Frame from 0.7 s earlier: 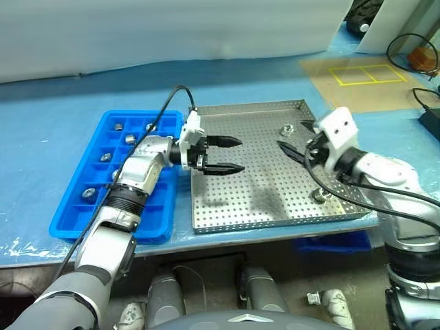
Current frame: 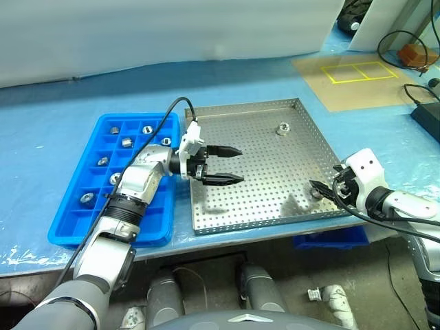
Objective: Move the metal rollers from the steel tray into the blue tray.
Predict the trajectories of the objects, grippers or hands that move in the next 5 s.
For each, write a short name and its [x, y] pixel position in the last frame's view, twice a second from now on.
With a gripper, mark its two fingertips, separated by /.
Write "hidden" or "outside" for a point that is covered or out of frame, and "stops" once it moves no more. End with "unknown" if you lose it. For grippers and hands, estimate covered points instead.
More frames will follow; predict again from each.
metal roller: [316, 193] [318, 194] [320, 195] [310, 188] [257, 154] [208, 142] [182, 152] [176, 167] [174, 170] [168, 171] [164, 172]
metal roller: [283, 129] [284, 129] [286, 130] [288, 130] [294, 130] [304, 133] [310, 135] [310, 135] [310, 135] hidden [289, 129]
left gripper: [243, 153]/[244, 179] [239, 153]/[241, 179] [236, 154]/[239, 180] [225, 153]/[229, 178] [185, 141]/[192, 166] [146, 141]/[160, 164] [134, 145]/[151, 166] [139, 144]/[155, 166] [170, 134]/[183, 156] [219, 122]/[230, 144] [234, 123]/[245, 145]
right gripper: [309, 181]/[333, 167] [312, 186]/[331, 175] [315, 191]/[329, 182] [306, 188]/[315, 180] [248, 156]/[256, 145] [199, 147]/[205, 133] [174, 158]/[178, 145] [170, 170]/[174, 152] [199, 143]/[212, 123] [254, 116]/[273, 103] [277, 132]/[292, 118]

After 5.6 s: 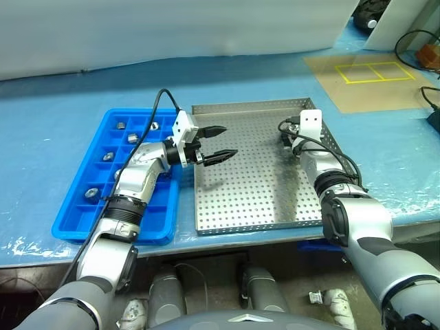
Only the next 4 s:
metal roller: [166, 173] [166, 173] [165, 172] hidden [174, 169] [189, 166] [196, 164] [194, 164] [192, 164]
metal roller: hidden hidden hidden [255, 119] [212, 151] [190, 173] [180, 192] [177, 202] [175, 212]
left gripper: [228, 129]/[238, 151] [225, 130]/[236, 152] [216, 133]/[226, 156] [187, 143]/[194, 168] [162, 158]/[169, 187] [145, 186]/[159, 214] [139, 191]/[157, 219] [149, 174]/[164, 202] [159, 158]/[172, 185]
right gripper: [283, 140]/[293, 124] [287, 140]/[293, 126] [281, 135]/[288, 123] [248, 125]/[259, 115] [211, 161]/[214, 145] [193, 184]/[189, 167] [189, 193]/[181, 176] [193, 185]/[188, 164] [198, 177]/[195, 153]

